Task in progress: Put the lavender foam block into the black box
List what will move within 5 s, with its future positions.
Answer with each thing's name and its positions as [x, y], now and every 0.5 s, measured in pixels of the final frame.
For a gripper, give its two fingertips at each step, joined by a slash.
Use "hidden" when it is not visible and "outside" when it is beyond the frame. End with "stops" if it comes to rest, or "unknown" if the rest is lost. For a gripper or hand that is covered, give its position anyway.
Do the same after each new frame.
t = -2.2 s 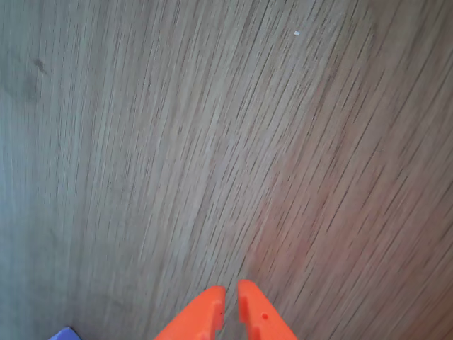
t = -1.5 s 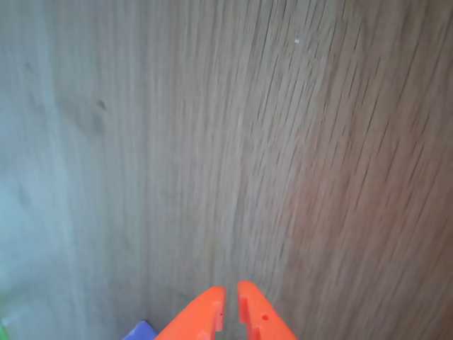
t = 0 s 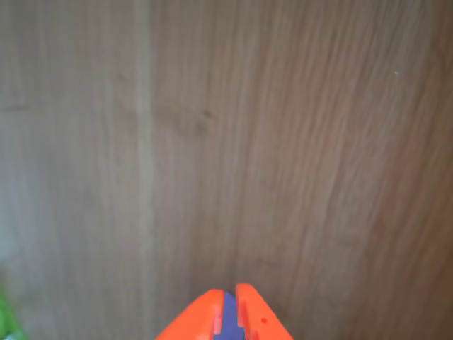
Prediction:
lavender foam block: [224, 324] [211, 302] [198, 280] [201, 248] [230, 200] [259, 152] [268, 136] [263, 141] [258, 146] [236, 152] [203, 159]
orange gripper: [219, 290]/[241, 285] [219, 290]/[241, 284] [219, 289]/[241, 284] [220, 288]/[242, 283] [220, 287]/[242, 282] [221, 286]/[243, 280] [205, 284]/[243, 279] [178, 281]/[243, 278] [151, 278]/[243, 277] [115, 281]/[243, 277] [73, 289]/[242, 278]

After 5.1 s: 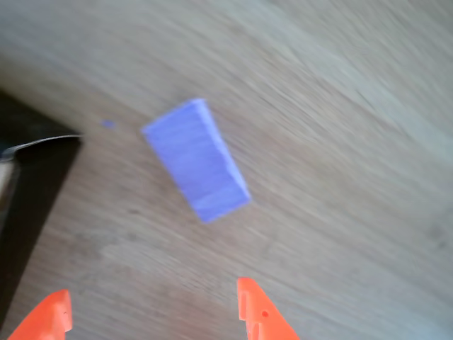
lavender foam block: [197, 160] [159, 171] [171, 198] [183, 225] [185, 223] [168, 229] [142, 246] [127, 269] [111, 293] [110, 310] [162, 300]
orange gripper: [65, 290]/[242, 278] [62, 291]/[243, 278] [58, 292]/[243, 279] [53, 293]/[243, 279] [40, 297]/[243, 279] [19, 306]/[243, 278] [0, 317]/[243, 278] [3, 320]/[243, 278] [5, 323]/[243, 278] [21, 322]/[243, 279] [92, 304]/[244, 280]

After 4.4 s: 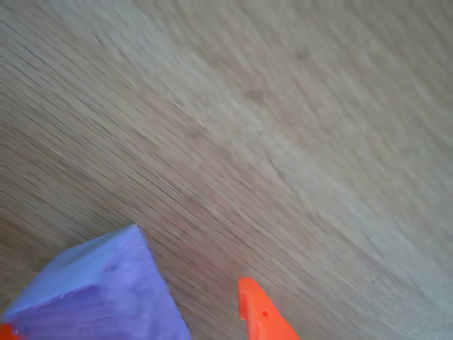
lavender foam block: [99, 312] [152, 302] [204, 292] [214, 292] [209, 292] [202, 293] [308, 242] hidden hidden hidden hidden
orange gripper: [7, 325]/[243, 278] [78, 307]/[243, 279] [149, 290]/[244, 280] [164, 286]/[244, 282] [159, 285]/[243, 281] [151, 284]/[243, 280] [176, 280]/[242, 279] [193, 280]/[242, 278] [208, 282]/[242, 278] [219, 283]/[242, 278] [220, 284]/[242, 278]

